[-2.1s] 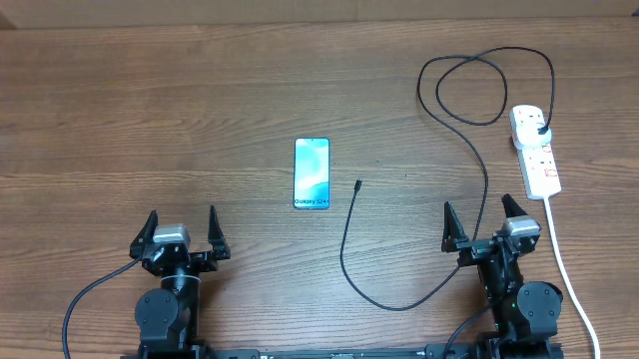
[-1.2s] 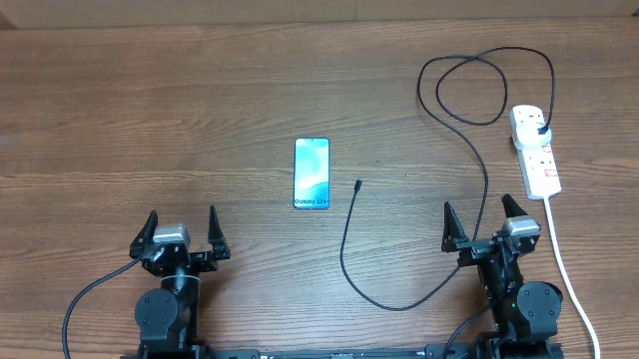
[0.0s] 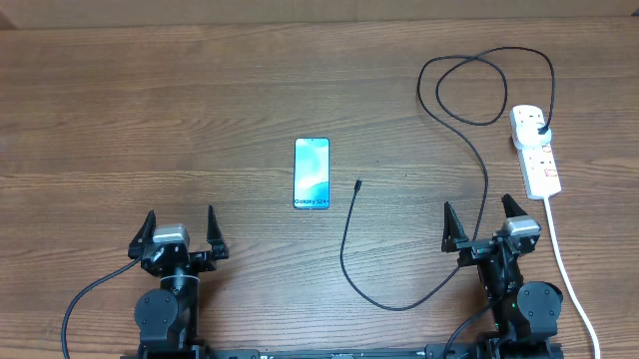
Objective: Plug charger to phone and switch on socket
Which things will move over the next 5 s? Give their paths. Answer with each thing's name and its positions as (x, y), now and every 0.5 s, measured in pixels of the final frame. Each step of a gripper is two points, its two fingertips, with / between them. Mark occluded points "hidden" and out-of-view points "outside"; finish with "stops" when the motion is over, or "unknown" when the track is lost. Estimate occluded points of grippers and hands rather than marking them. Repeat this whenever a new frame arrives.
robot's left gripper: (153, 213)/(209, 208) (173, 193)/(235, 209) (164, 196)/(231, 215) (181, 134)/(242, 152) (218, 124)/(267, 140) (252, 139)/(305, 151) (263, 168)/(315, 166) (270, 125)/(323, 120) (280, 128)/(329, 121) (283, 146)/(328, 139) (287, 158)/(333, 153)

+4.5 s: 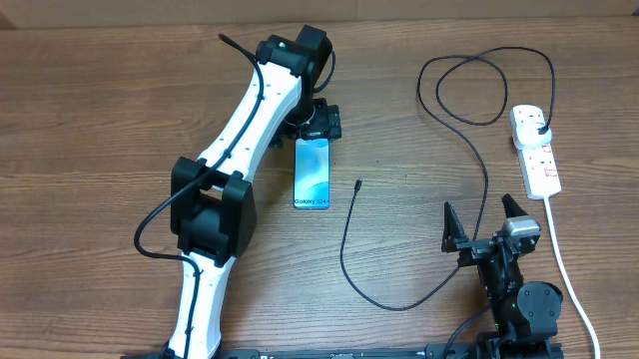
robot's left gripper: (283, 145)/(328, 139) (287, 156)/(332, 151) (287, 169)/(331, 166) stops

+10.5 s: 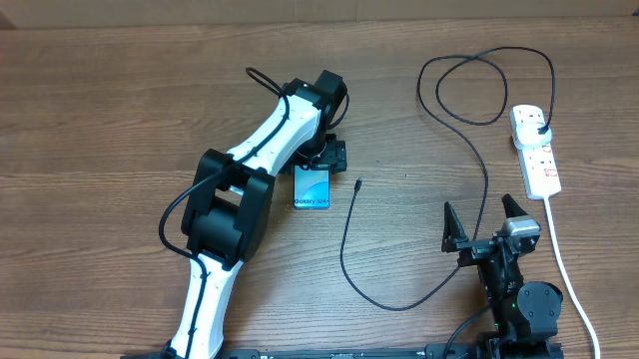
blue-screen Galaxy smartphone: (312, 174) (312, 174) (310, 174) (310, 174) (311, 174) (317, 176) (326, 173) (343, 156) (351, 142) (342, 140) (334, 137)
robot's left gripper: (289, 171)/(330, 169) (290, 171)/(329, 169) (292, 171)/(327, 169) (293, 171)/(326, 169) (294, 172)/(326, 169) (299, 177)/(329, 169) (313, 175)/(338, 159) (334, 162)/(350, 137) (346, 150)/(353, 121) (339, 150)/(345, 118) (328, 146)/(332, 113)

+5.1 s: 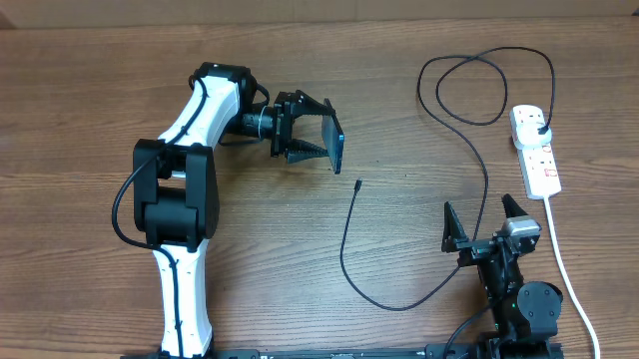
robot's left gripper: (328, 147)/(332, 113) (327, 152)/(331, 117) (327, 153)/(331, 118) (326, 152)/(330, 118) (318, 148)/(321, 113) stops
robot's right gripper: (450, 204)/(503, 196) (450, 204)/(503, 196) (450, 204)/(503, 196) (450, 204)/(503, 196) (450, 204)/(503, 196) (424, 219)/(469, 195) (429, 210)/(473, 198) (393, 199)/(420, 190) (395, 198)/(447, 191) (334, 167)/(381, 157) (312, 154)/(351, 150)

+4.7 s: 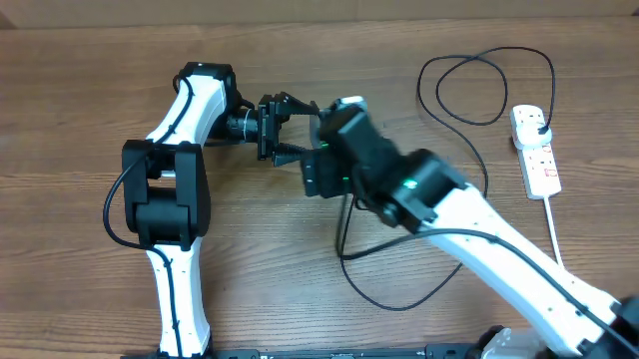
robot's right gripper: (305, 165)/(353, 156) (314, 147)/(349, 144) (315, 149)/(343, 147) (317, 147)/(338, 146) (319, 145)/(337, 144) (320, 143)/(335, 143) (319, 146)/(334, 145) (321, 144)/(329, 143) (326, 143)/(326, 143) (334, 137)/(334, 137) (334, 133)/(334, 133)

